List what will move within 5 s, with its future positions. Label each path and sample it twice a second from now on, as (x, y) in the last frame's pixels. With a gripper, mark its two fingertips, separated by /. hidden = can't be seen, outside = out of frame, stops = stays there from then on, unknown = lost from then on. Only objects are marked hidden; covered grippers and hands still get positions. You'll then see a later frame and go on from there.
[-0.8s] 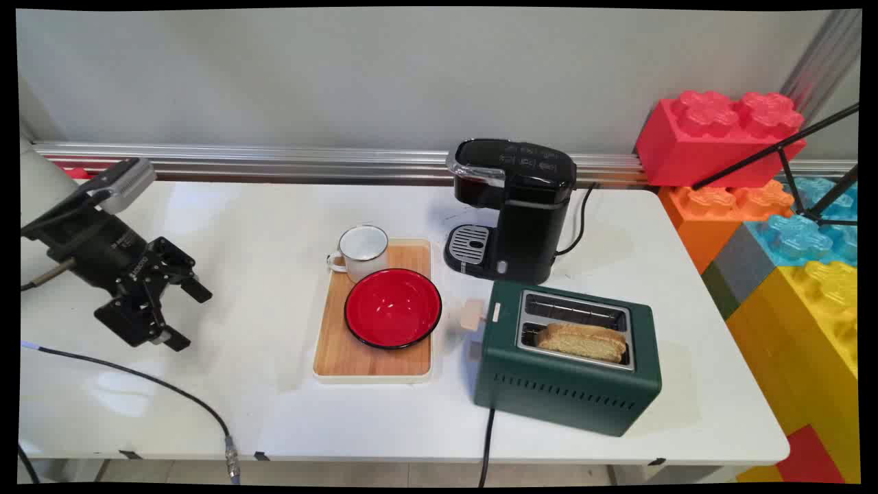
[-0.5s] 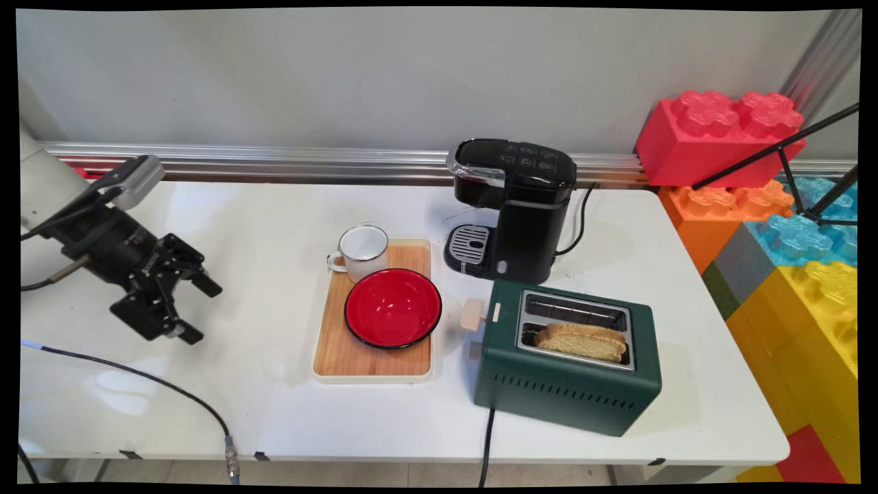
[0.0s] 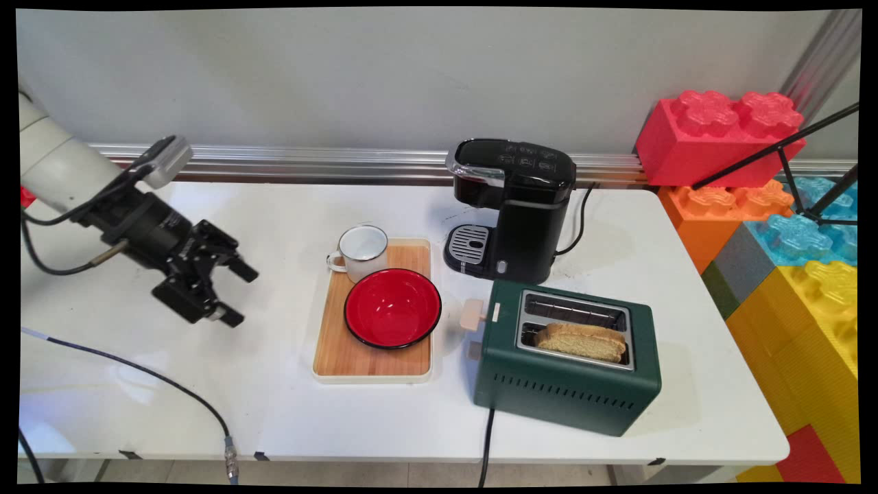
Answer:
robot gripper: (239, 322)/(254, 277) (284, 297)/(298, 255) (310, 275)/(327, 233) (321, 270)/(337, 234) (347, 265)/(355, 246) (376, 262)/(377, 257) (418, 275)/(421, 270) (446, 287)/(449, 282) (463, 297)/(466, 291) (470, 304)/(473, 299) (474, 308)/(477, 303)

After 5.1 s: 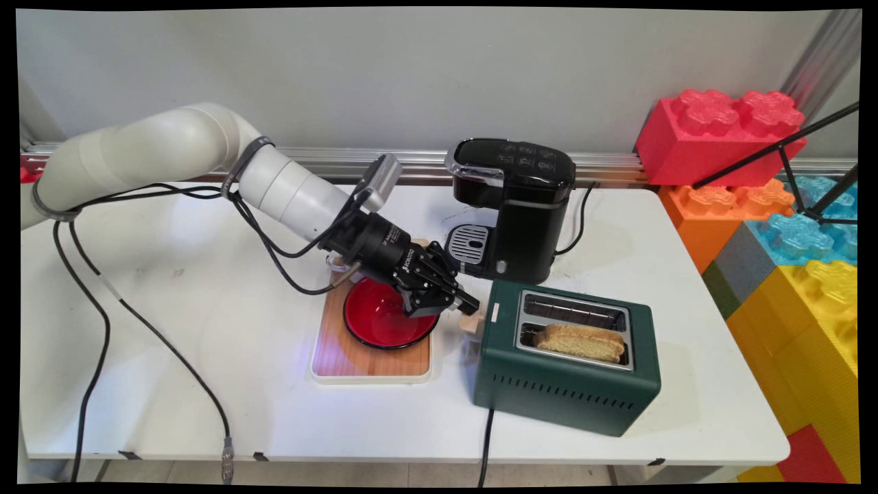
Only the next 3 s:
beige toaster lever: (471, 317) (470, 320) (469, 325) (468, 330) stops
robot gripper: (475, 309)/(477, 303) (476, 312)/(478, 306) (475, 318)/(478, 313) (474, 323)/(477, 318) (471, 326)/(474, 321) stops

